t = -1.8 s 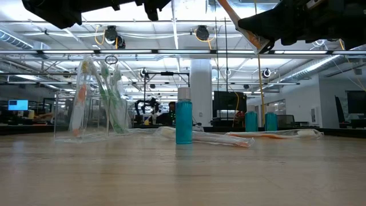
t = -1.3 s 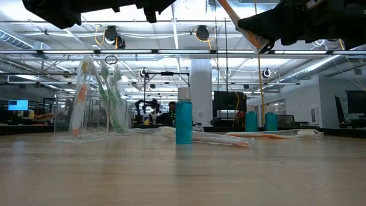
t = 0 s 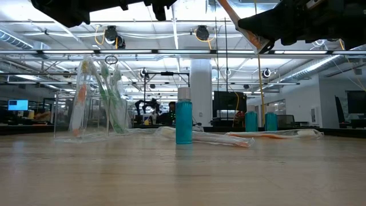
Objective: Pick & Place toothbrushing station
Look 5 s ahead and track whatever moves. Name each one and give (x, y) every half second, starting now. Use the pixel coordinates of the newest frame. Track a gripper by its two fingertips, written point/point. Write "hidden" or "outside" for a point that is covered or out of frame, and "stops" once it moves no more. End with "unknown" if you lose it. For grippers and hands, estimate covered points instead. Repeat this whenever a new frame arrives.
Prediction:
wrapped orange toothbrush: (229, 11) (229, 11) (229, 11) (229, 11) (229, 12) (202, 9) (160, 9) (118, 11) (99, 17) (93, 41) (90, 62)
robot's left gripper: outside outside outside outside outside outside outside outside outside (90, 2)/outside (88, 21)/(88, 17)
robot's right gripper: (239, 27)/(238, 28) (239, 27)/(238, 28) (239, 27)/(238, 28) (239, 26)/(237, 29) (252, 9)/(240, 24) (266, 5)/(252, 24) (266, 8)/(252, 26) (266, 11)/(251, 29) stops

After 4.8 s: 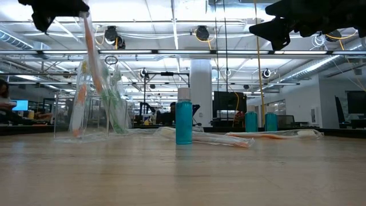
wrapped orange toothbrush: (91, 53) (88, 76) (87, 89) (89, 96) stops
robot's left gripper: (89, 12)/(89, 9) (88, 36)/(88, 33) (88, 51)/(89, 47) (93, 64)/(95, 61) (94, 67)/(95, 64) (95, 66)/(96, 63) (94, 63)/(99, 49) (97, 27)/(97, 10) outside outside outside
robot's right gripper: (266, 12)/(252, 30) (266, 12)/(252, 30) (266, 12)/(252, 30) (266, 12)/(252, 30) (266, 12)/(252, 30) (266, 13)/(252, 31) (266, 13)/(252, 31) (267, 19)/(253, 35) (271, 85)/(267, 87) (256, 120)/(258, 118) (242, 135)/(242, 136)

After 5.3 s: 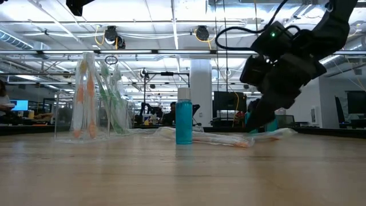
wrapped orange toothbrush: (267, 136) (264, 137) (265, 137) (265, 139) (265, 139) (265, 139) (264, 139) (260, 138) (249, 136) (224, 90) (200, 50)
robot's left gripper: outside outside outside outside outside outside outside outside outside outside (122, 6)/outside
robot's right gripper: (256, 118)/(248, 131) (309, 136)/(302, 147) (280, 127)/(286, 127) (245, 122)/(247, 130) (264, 82)/(254, 95) (276, 113)/(278, 114) (276, 151)/(279, 147) (284, 154)/(285, 150) (274, 141)/(274, 141) (247, 97)/(247, 97) (214, 69)/(214, 69)

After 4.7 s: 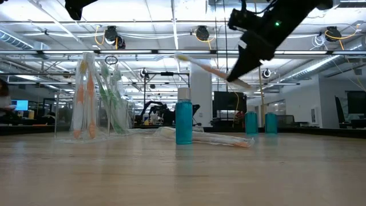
wrapped orange toothbrush: (214, 72) (191, 36) (193, 22) stops
robot's left gripper: outside (132, 5)/outside outside outside outside outside outside stops
robot's right gripper: (231, 81)/(232, 81) (205, 57)/(205, 57) (203, 42)/(203, 43) stops

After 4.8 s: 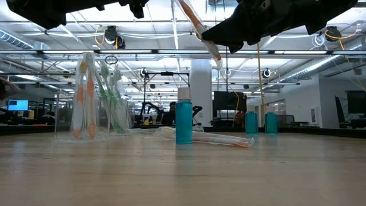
wrapped orange toothbrush: (194, 20) (194, 20) (192, 17) (191, 13) (143, 29) (94, 51) (91, 71) (89, 82) (89, 80) (90, 77) (90, 76)
robot's left gripper: outside outside outside outside outside (97, 11)/(97, 9) (99, 27)/(99, 25) (103, 48)/(104, 47) (105, 56)/(106, 54) (102, 46)/(105, 34) (99, 36)/(101, 20)
robot's right gripper: (203, 40)/(203, 41) (203, 40)/(203, 41) (203, 40)/(203, 41) (215, 26)/(209, 37) (239, 23)/(231, 37) (241, 22)/(234, 36) (241, 23)/(234, 36) (241, 23)/(234, 36) (241, 23)/(234, 36) (241, 23)/(234, 36) (243, 26)/(236, 40)

